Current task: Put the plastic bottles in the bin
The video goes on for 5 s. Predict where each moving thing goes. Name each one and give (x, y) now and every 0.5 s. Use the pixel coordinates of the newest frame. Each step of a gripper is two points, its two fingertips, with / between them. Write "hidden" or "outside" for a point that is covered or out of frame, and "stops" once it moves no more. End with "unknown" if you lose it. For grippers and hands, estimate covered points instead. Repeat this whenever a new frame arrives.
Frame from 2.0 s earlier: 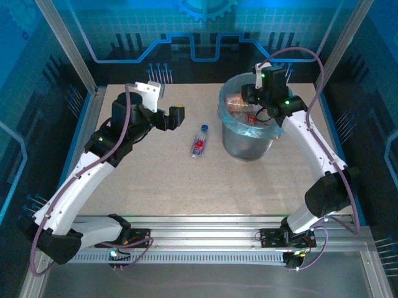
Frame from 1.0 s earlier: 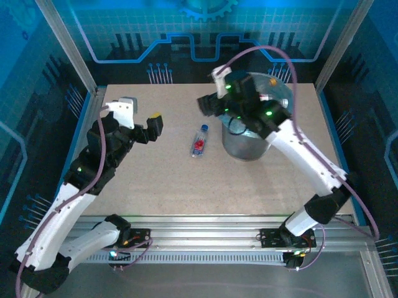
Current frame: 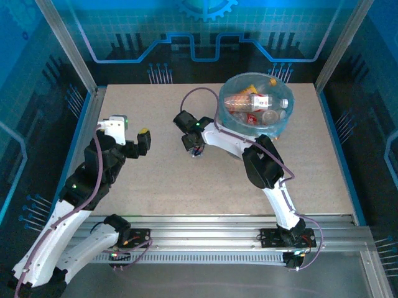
small clear bottle with blue cap: (199, 141) (196, 141) (193, 141) (190, 140) (205, 86) (239, 108) (244, 114) (247, 112) stops
robot's left gripper: (116, 127)/(144, 129) (116, 128)/(144, 130) (117, 128)/(145, 130) (117, 129)/(145, 131) (120, 128)/(147, 129) (123, 128)/(150, 130) (127, 128)/(153, 130) (128, 126)/(154, 128) stops
robot's right gripper: (191, 144)/(203, 139) (191, 143)/(206, 137) (191, 144)/(204, 139) (187, 144)/(196, 140) (204, 96)/(214, 87) (238, 116)/(246, 104) (241, 118)/(254, 101) (239, 112)/(248, 102) (246, 107)/(255, 101) (243, 103)/(254, 97) (235, 95)/(251, 89)

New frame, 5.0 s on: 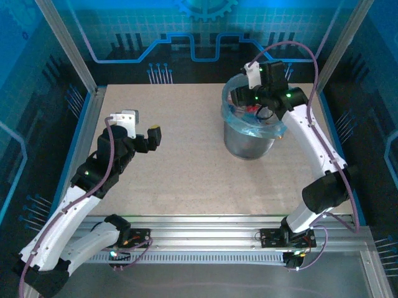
robot's left gripper: (129, 124)/(155, 126) (129, 124)/(155, 126) (129, 124)/(155, 126) (129, 124)/(155, 126) (129, 124)/(155, 126) (129, 124)/(155, 126) (128, 122)/(154, 124) (120, 131)/(146, 130) (116, 146)/(140, 144) (117, 148)/(140, 146) (127, 142)/(149, 142)
robot's right gripper: (235, 95)/(251, 89) (235, 94)/(254, 87) (232, 106)/(251, 98) (231, 99)/(252, 91) (231, 95)/(253, 88) (231, 94)/(254, 88) (236, 86)/(260, 80) (280, 118)/(305, 119) (280, 159)/(301, 163) (268, 150)/(288, 151) (272, 146)/(291, 148)

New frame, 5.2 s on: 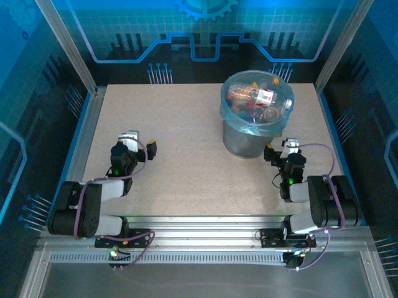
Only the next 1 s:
small clear bottle with blue cap: (248, 110) (239, 102) (239, 102)
metal bin with blue liner: (255, 114) (246, 106) (246, 106)
robot's right gripper: (270, 145)/(289, 146) (263, 137)/(284, 136) (263, 138)/(284, 138)

